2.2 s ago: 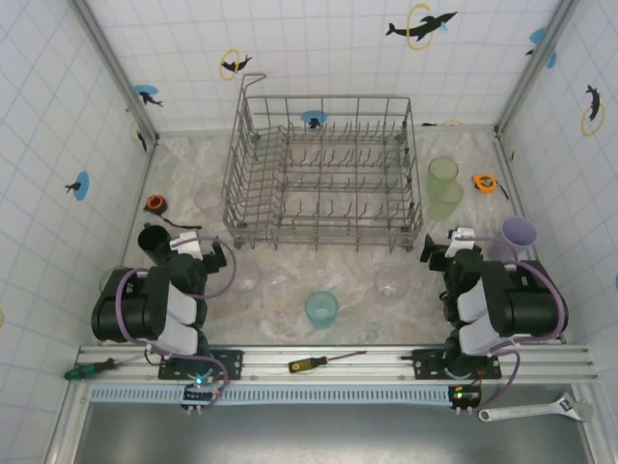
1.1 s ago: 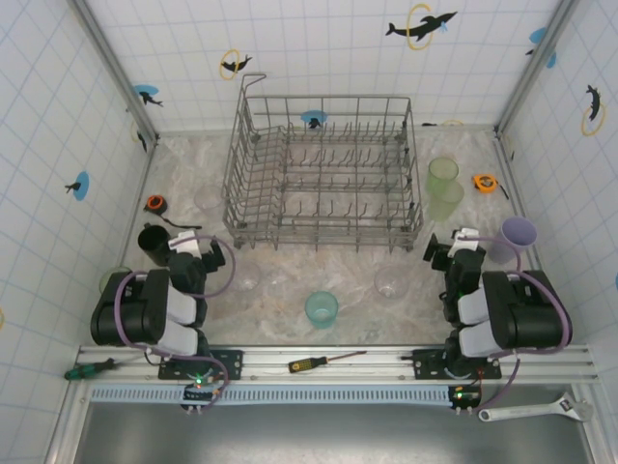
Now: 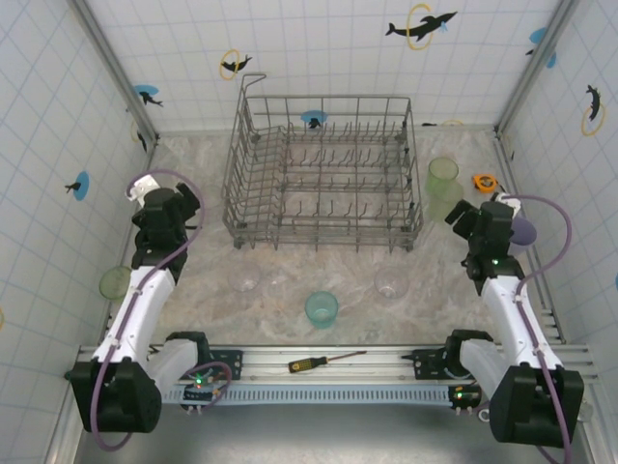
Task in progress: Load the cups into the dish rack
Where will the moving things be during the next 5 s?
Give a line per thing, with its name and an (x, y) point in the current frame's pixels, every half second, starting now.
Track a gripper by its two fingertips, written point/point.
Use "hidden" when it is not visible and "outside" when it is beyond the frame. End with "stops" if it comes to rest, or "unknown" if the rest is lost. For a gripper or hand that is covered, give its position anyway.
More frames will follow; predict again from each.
teal translucent cup: (322, 309) (322, 309) (322, 309) (322, 309) (322, 309) (322, 309) (322, 309) (322, 309) (322, 308) (322, 304) (337, 281)
robot's left gripper: (149, 207)/(180, 186) (170, 221)/(201, 203) (194, 225)/(224, 210) (209, 235)/(241, 222) (221, 252)/(255, 243) (269, 263)/(305, 265) (295, 276)/(323, 281) (299, 289)/(319, 293) (303, 300)/(315, 303) (307, 298)/(308, 299) (323, 275)/(324, 276)
robot's right gripper: (460, 204)/(491, 223) (432, 210)/(465, 224) (430, 201)/(465, 214) (414, 201)/(449, 211) (405, 201)/(440, 209) stops

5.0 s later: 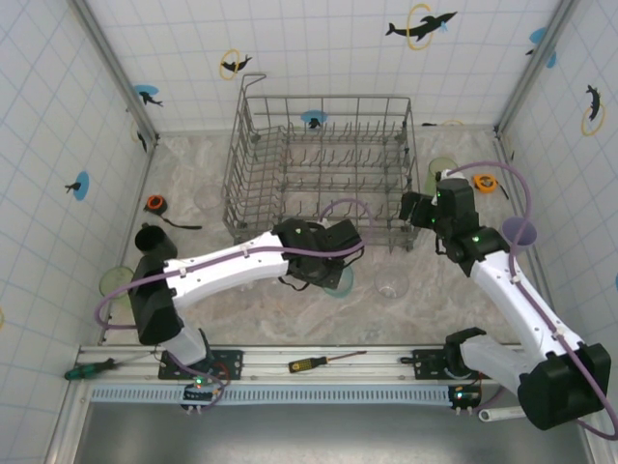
teal translucent cup: (337, 281) (353, 261) (362, 232) (351, 187) (329, 139) (323, 136) (328, 131) (327, 133) (325, 140) stops
robot's left gripper: (323, 276)/(324, 276) (341, 250)/(343, 251) (345, 233)/(347, 234) (343, 192)/(344, 192) (314, 140)/(315, 140) (311, 143)/(312, 143) (317, 134)/(317, 134) (317, 137)/(317, 137) (317, 147)/(318, 146) (317, 148)/(317, 148) (313, 152)/(318, 148)
robot's right gripper: (404, 198)/(439, 205) (402, 202)/(437, 209) (401, 203)/(436, 209) (398, 167)/(432, 175) (390, 152)/(418, 160) (372, 142)/(387, 154) (344, 143)/(354, 156) (338, 134)/(341, 149) (333, 124)/(333, 139) (326, 127)/(324, 142) (328, 129)/(326, 143)

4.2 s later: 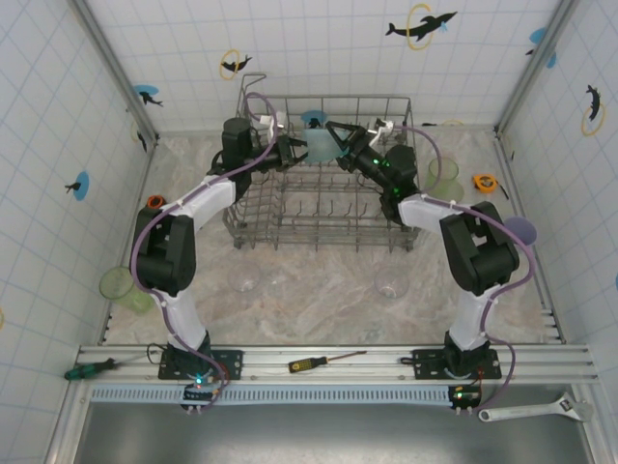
teal translucent cup: (324, 145) (325, 142) (325, 138) (320, 133) (318, 138) (316, 141) (313, 143) (312, 146) (312, 151) (314, 151) (312, 158)
robot's left gripper: (317, 149)/(317, 148) (318, 150)/(318, 150) (300, 150)/(308, 144) (264, 143)/(283, 132) (250, 138)/(273, 131) (245, 142)/(269, 135) stops
robot's right gripper: (328, 123)/(327, 137) (327, 130)/(325, 144) (330, 130)/(330, 144) (322, 115)/(334, 126) (305, 120)/(327, 122) (305, 129)/(328, 127) (304, 132)/(327, 129) (304, 130)/(327, 126) (304, 140)/(326, 136) (305, 138)/(326, 136) (299, 138)/(327, 136)

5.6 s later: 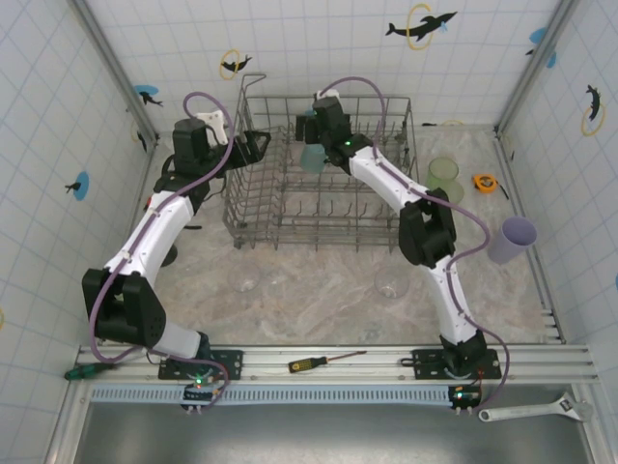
tall pale green frosted cup: (445, 200) (445, 200) (445, 200) (445, 200) (445, 200) (445, 200) (444, 194) (452, 177) (441, 137) (407, 138) (381, 142)
robot's left gripper: (243, 144)/(269, 137) (239, 146)/(265, 137) (236, 145)/(263, 137) (236, 145)/(263, 137) (236, 145)/(263, 137) (236, 147)/(263, 138) (235, 146)/(263, 138) (236, 146)/(263, 138) (245, 145)/(270, 136) (271, 136)/(292, 124) (306, 136)/(321, 122)
robot's right gripper: (301, 120)/(333, 119) (317, 97)/(354, 97) (375, 117)/(413, 121) (429, 152)/(466, 164) (451, 182)/(479, 196) (452, 195)/(469, 204) (457, 201)/(459, 202) (468, 185)/(470, 186) (457, 143)/(458, 144) (419, 141)/(421, 141) (398, 146)/(399, 146)

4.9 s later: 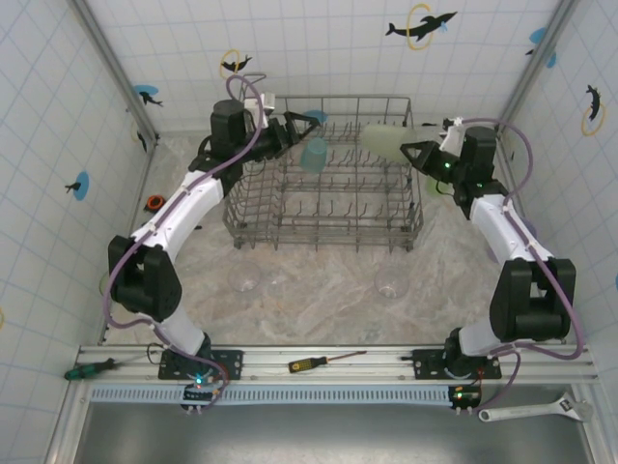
tall pale green frosted cup: (388, 143) (354, 138) (349, 138) (343, 138) (338, 138) (337, 136) (328, 138) (305, 147) (288, 158) (285, 172) (287, 166)
robot's left gripper: (301, 136)/(317, 123) (316, 133)/(327, 117) (322, 133)/(330, 116) (329, 139)/(335, 123) (331, 140)/(334, 128) (331, 141)/(336, 130) (316, 118)/(329, 112) (285, 133)/(307, 132) (271, 145)/(293, 146) (270, 163)/(292, 164) (270, 149)/(293, 149)
robot's right gripper: (402, 147)/(403, 147) (370, 141)/(371, 141) (355, 145)/(355, 145) (353, 144)/(354, 144) (349, 141)/(349, 142) (352, 147)/(358, 149) (373, 159)/(392, 163) (379, 185)/(409, 188) (382, 198)/(413, 202) stops

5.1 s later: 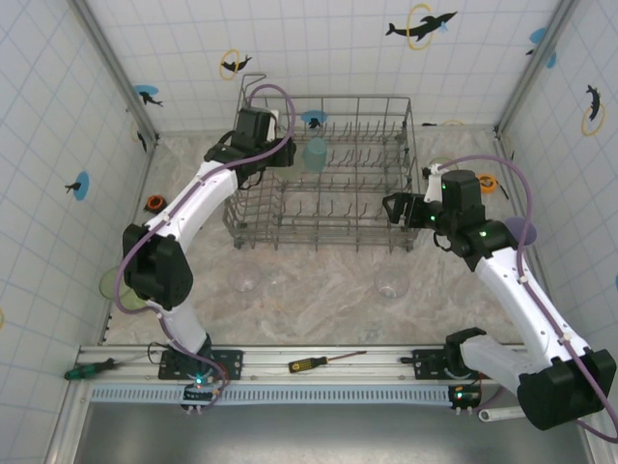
tall pale green frosted cup: (287, 164) (291, 173) (294, 181) (294, 183) stops
robot's left gripper: (271, 148)/(294, 148) (276, 162)/(297, 163) (277, 170)/(298, 171) (272, 168)/(303, 167) (261, 146)/(295, 143) (251, 161)/(285, 160) (255, 165)/(289, 167) (255, 175)/(288, 181) stops
robot's right gripper: (384, 201)/(416, 204) (384, 201)/(416, 204) (383, 207)/(415, 210) (384, 213)/(415, 216) (388, 211)/(419, 214) (395, 206)/(428, 210) (416, 183)/(453, 190) (431, 169)/(464, 178) (435, 166)/(457, 170) (428, 160)/(445, 164) (424, 167)/(437, 169)

